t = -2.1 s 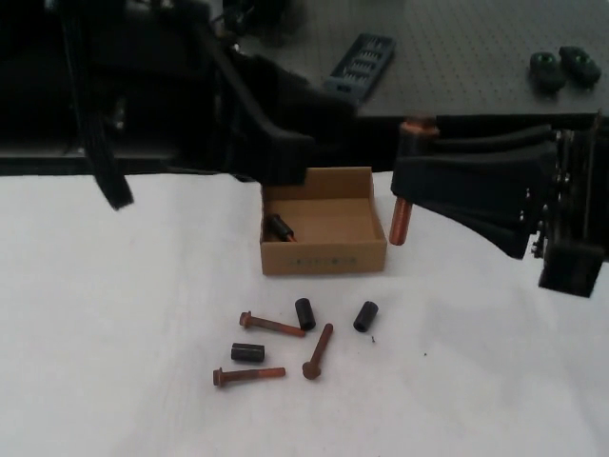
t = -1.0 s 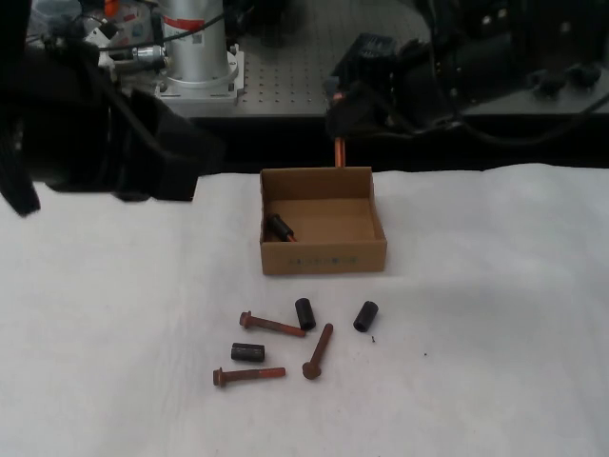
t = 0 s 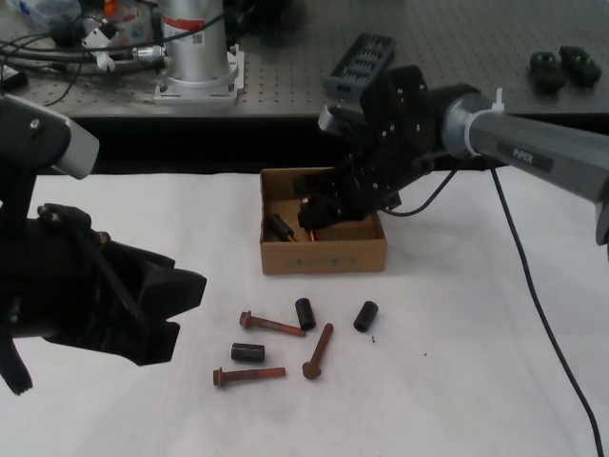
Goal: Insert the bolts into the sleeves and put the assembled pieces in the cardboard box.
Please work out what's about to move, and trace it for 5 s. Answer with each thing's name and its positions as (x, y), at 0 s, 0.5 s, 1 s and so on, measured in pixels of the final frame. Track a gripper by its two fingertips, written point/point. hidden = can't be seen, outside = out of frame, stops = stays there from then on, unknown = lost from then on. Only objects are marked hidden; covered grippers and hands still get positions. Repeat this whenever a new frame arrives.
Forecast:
rusty bolt: (309, 222) (309, 229) (297, 235) (298, 235) hidden hidden hidden hidden hidden (298, 235) (298, 235)
black sleeve: (307, 214) (307, 221) (293, 229) (294, 228) hidden hidden hidden hidden hidden (294, 228) (294, 228)
left gripper: (203, 289)/(172, 270) (202, 294)/(171, 273) (194, 295)/(165, 271) (162, 292)/(131, 267) (74, 306)/(35, 276) (25, 309)/(0, 281) (23, 326)/(0, 297) (22, 344)/(0, 314) (96, 404)/(65, 369) (159, 371)/(137, 345) (203, 350)/(186, 327)
right gripper: (302, 221)/(312, 210) (307, 227)/(312, 216) (313, 219)/(294, 210) (291, 162)/(273, 152) (265, 288)/(244, 262) (266, 356)/(246, 328) (261, 362)/(244, 334) (253, 359)/(246, 342) (262, 296)/(253, 280) (384, 166)/(377, 151) outside

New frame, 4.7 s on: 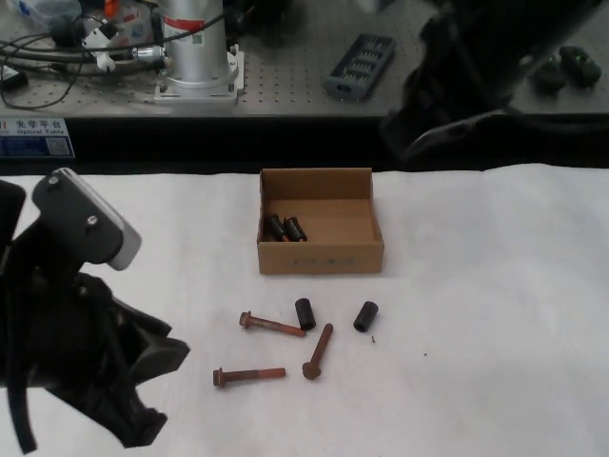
left gripper: (184, 358)/(167, 335) (217, 345)/(199, 321) (250, 332)/(232, 307) (264, 314)/(259, 289) (239, 323)/(258, 289) (223, 369)/(244, 318) (242, 390)/(260, 343) (238, 392)/(254, 350) (234, 393)/(248, 357) (231, 394)/(243, 364) (231, 392)/(239, 367)

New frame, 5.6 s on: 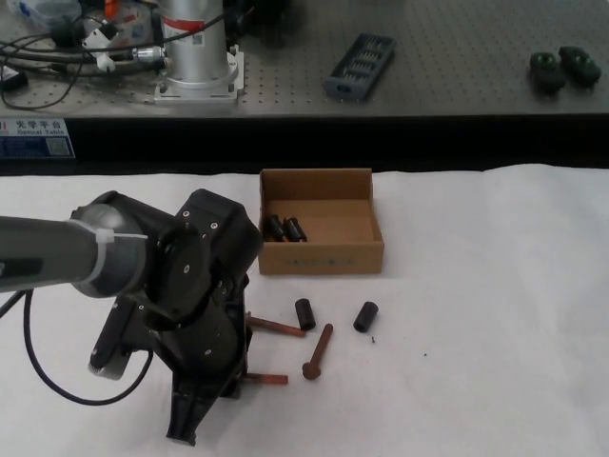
black sleeve: hidden hidden (568, 283) (509, 294) (450, 259) (434, 270) (452, 274) (464, 260) (459, 265) (450, 263) (437, 258)
rusty bolt: (250, 378) (271, 334) (321, 192) (377, 110) (427, 153) (444, 187) (432, 179) (426, 175) stops
left gripper: (231, 389)/(235, 372) (251, 345)/(257, 327) (310, 184)/(305, 171) (372, 83)/(361, 73) (428, 123)/(417, 110) (448, 164)/(437, 144) (438, 160)/(426, 137) (432, 157)/(421, 134) stops
right gripper: outside outside (555, 308)/(568, 287) (497, 318)/(509, 297) (440, 283)/(451, 261) (427, 296)/(438, 273) (445, 302)/(456, 279) (456, 289)/(467, 265) (451, 293)/(463, 270) (443, 291)/(454, 268) (430, 286)/(442, 262)

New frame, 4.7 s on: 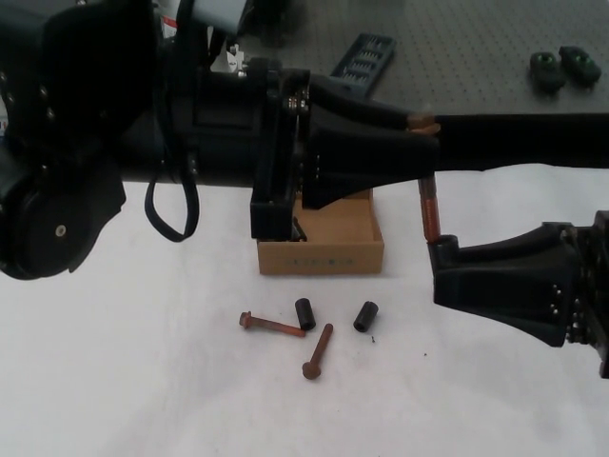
black sleeve: (445, 260) (431, 256) (426, 262) (426, 259) (431, 268) (435, 267) (442, 252) (444, 235) (443, 240) (452, 214) (450, 173)
rusty bolt: (426, 176) (425, 175) (429, 177) (430, 178) (432, 176) (433, 177) (429, 172) (430, 169) (429, 174) (450, 192) (450, 185)
left gripper: (432, 157)/(421, 134) (430, 156)/(419, 133) (432, 157)/(421, 135) (433, 158)/(422, 135) (434, 156)/(422, 134) (435, 155)/(423, 133) (432, 152)/(421, 130) (429, 149)/(419, 131) (427, 154)/(417, 136) (445, 177)/(435, 155) (390, 116)/(361, 101)
right gripper: (439, 288)/(450, 265) (424, 284)/(436, 261) (419, 288)/(431, 265) (418, 284)/(431, 261) (423, 293)/(436, 270) (427, 292)/(440, 269) (434, 278)/(445, 255) (434, 262)/(445, 238) (434, 268)/(445, 243) (440, 239)/(452, 216) (437, 195)/(450, 173)

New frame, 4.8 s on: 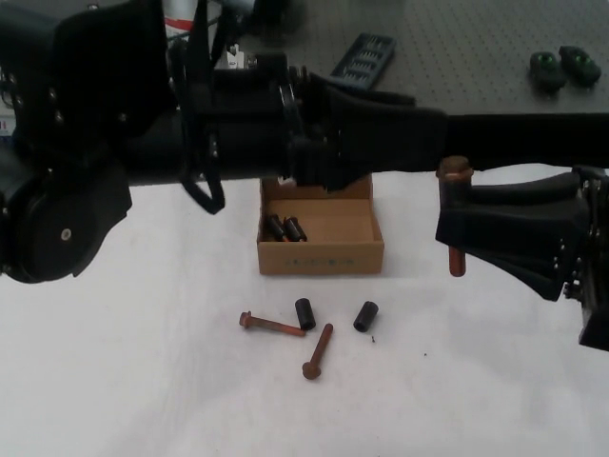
black sleeve: (455, 206) (442, 124) (392, 89) (327, 118) (300, 165) (312, 201) (315, 225) (308, 228) (307, 228) hidden hidden
rusty bolt: (456, 215) (442, 140) (394, 101) (329, 129) (302, 172) (314, 209) (317, 233) (311, 235) (310, 235) hidden hidden
left gripper: (442, 136)/(412, 115) (313, 86)/(285, 80) (205, 135)/(181, 129) (177, 152)/(155, 153) (167, 198)/(164, 212) (165, 204)/(164, 218) (164, 208)/(164, 222) (164, 209)/(164, 222) (162, 212)/(160, 222) (156, 224)/(149, 232) (151, 233)/(143, 241)
right gripper: (442, 227)/(455, 203) (430, 147)/(442, 129) (379, 96)/(390, 86) (317, 126)/(327, 114) (292, 171)/(303, 161) (305, 207)/(315, 197) (320, 231)/(318, 222) (337, 234)/(316, 227) (360, 216)/(341, 213) (317, 250)/(329, 243) (292, 296)/(321, 284)

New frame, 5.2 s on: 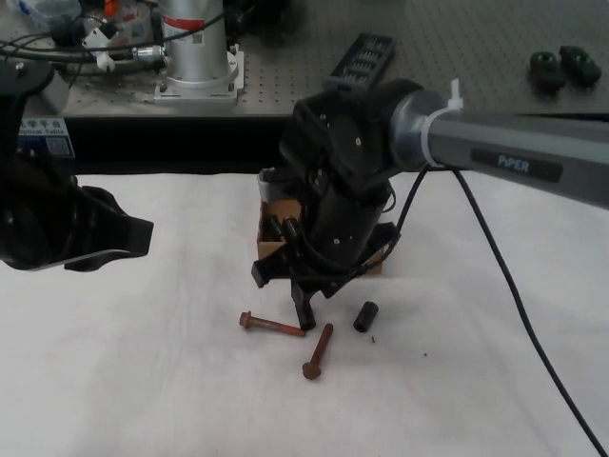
black sleeve: (304, 314) (309, 312) (318, 298) (332, 254) hidden (567, 314) hidden hidden hidden hidden hidden
left gripper: (149, 234)/(142, 243) (149, 235)/(142, 243) (149, 234)/(142, 245) (163, 222)/(154, 244) (214, 244)/(199, 255) (234, 307)/(256, 282) (232, 361)/(292, 299) (242, 335)/(299, 269) (229, 321)/(284, 263) (235, 325)/(276, 279) (249, 332)/(272, 299)
right gripper: (300, 305)/(328, 292) (301, 319)/(326, 309) (310, 307)/(326, 306) (353, 266)/(370, 265) (491, 292)/(510, 284) (553, 334)/(587, 310) outside outside outside outside outside

